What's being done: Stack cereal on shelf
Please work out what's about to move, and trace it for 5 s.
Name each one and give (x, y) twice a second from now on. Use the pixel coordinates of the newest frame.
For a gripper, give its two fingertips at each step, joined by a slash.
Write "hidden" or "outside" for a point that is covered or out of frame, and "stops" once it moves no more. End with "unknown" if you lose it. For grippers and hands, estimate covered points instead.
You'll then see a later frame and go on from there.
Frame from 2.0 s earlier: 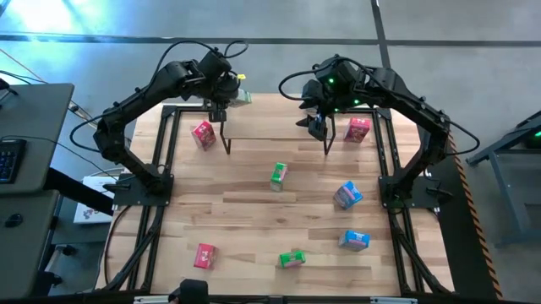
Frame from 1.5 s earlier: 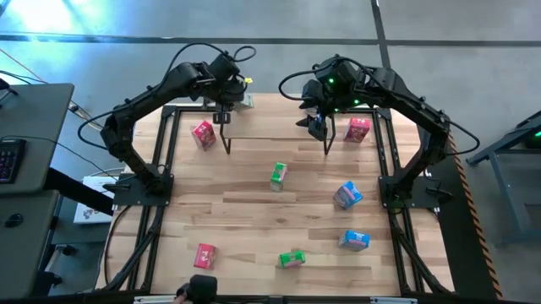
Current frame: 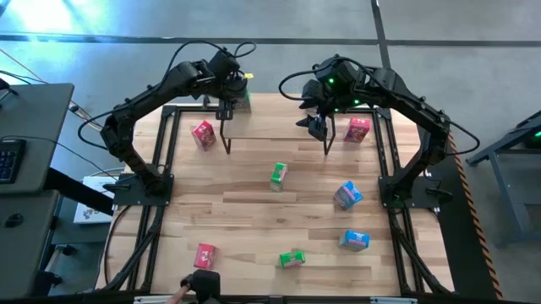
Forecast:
robot's left gripper: (236, 89)/(236, 101) (235, 81)/(236, 94) (234, 80)/(237, 92) (223, 89)/(227, 102) (210, 93)/(216, 104) (208, 98)/(214, 109) stops
robot's right gripper: (297, 124)/(300, 109) (297, 124)/(300, 109) (297, 124)/(300, 109) (297, 124)/(300, 109) (297, 124)/(300, 109) (296, 124)/(300, 110) (320, 130)/(323, 114) (331, 120)/(336, 104) (355, 119)/(362, 104) (360, 132)/(366, 119) (359, 128)/(366, 116)

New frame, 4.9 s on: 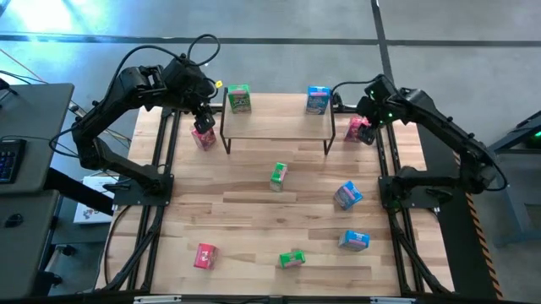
pink cereal box: (357, 130) (357, 130) (357, 130) (357, 130) (357, 130) (357, 130) (357, 130) (360, 125) (363, 122) (364, 117) (357, 107)
robot's right gripper: (359, 130)/(366, 118) (362, 128)/(368, 117) (359, 128)/(364, 116) (359, 130)/(363, 118) (359, 130)/(362, 118) (360, 133)/(363, 121) (361, 130)/(364, 123) (364, 125)/(367, 119) (368, 122)/(372, 116) (369, 118)/(373, 112) (363, 108)/(368, 103)

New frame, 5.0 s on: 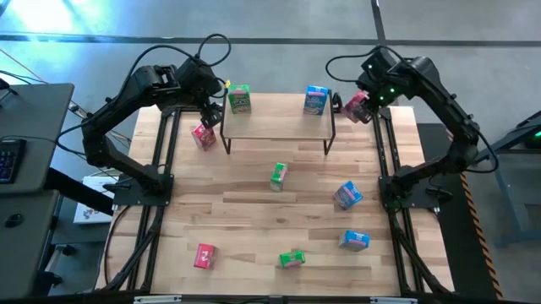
pink cereal box: (357, 107) (337, 93) (319, 82) (312, 90) (315, 110) (316, 116) (317, 118) (317, 119) (317, 119) (320, 118) (322, 118)
robot's right gripper: (363, 108)/(368, 103) (352, 103)/(356, 97) (327, 84)/(332, 77) (324, 94)/(327, 87) (326, 114)/(328, 107) (326, 119)/(328, 112) stops

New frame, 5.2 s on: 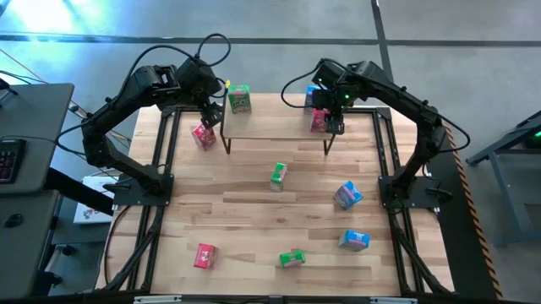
robot's left gripper: (210, 92)/(218, 106) (210, 92)/(218, 106) (210, 92)/(218, 106) (210, 92)/(218, 106) (223, 90)/(230, 103) (238, 84)/(244, 98) (266, 84)/(272, 99) (291, 87)/(295, 102) (304, 90)/(307, 106) (312, 97)/(313, 113) (313, 99)/(314, 115)
robot's right gripper: (325, 121)/(326, 111) (328, 122)/(330, 110) (331, 109)/(334, 96) (351, 111)/(353, 98) (365, 108)/(367, 94) (357, 121)/(360, 110) (362, 132)/(364, 122) (361, 140)/(364, 130) stops

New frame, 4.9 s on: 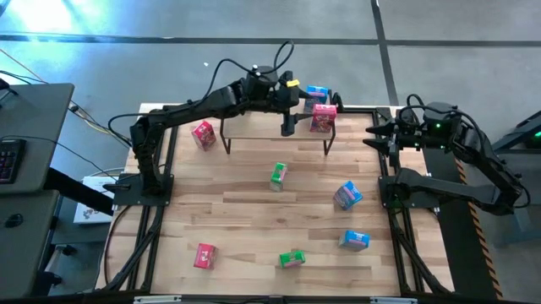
pink cereal box: (323, 118) (323, 118) (323, 118) (323, 118) (323, 118) (323, 119) (323, 119) (323, 119) (320, 120) (304, 115) (286, 101)
robot's left gripper: (313, 99)/(314, 115) (313, 101)/(313, 117) (314, 99)/(314, 115) (315, 102)/(314, 117) (315, 102)/(315, 118) (317, 103)/(317, 119) (317, 107)/(316, 119) (317, 108)/(317, 118) (315, 107)/(314, 117) (299, 105)/(297, 114) (279, 88)/(278, 98)

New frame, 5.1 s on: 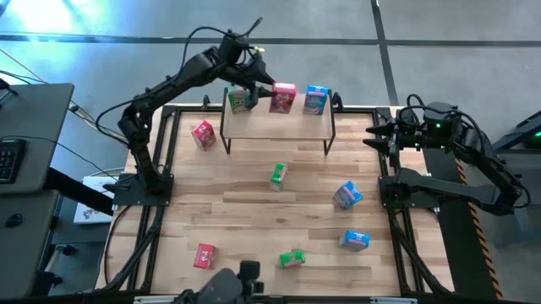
robot's left gripper: (276, 86)/(276, 95) (277, 83)/(277, 92) (275, 83)/(276, 92) (274, 86)/(275, 95) (275, 88)/(276, 97) (273, 88)/(274, 97) (273, 86)/(274, 97) (272, 76)/(273, 88) (265, 69)/(267, 82) (268, 86)/(269, 100) (260, 105)/(259, 119)

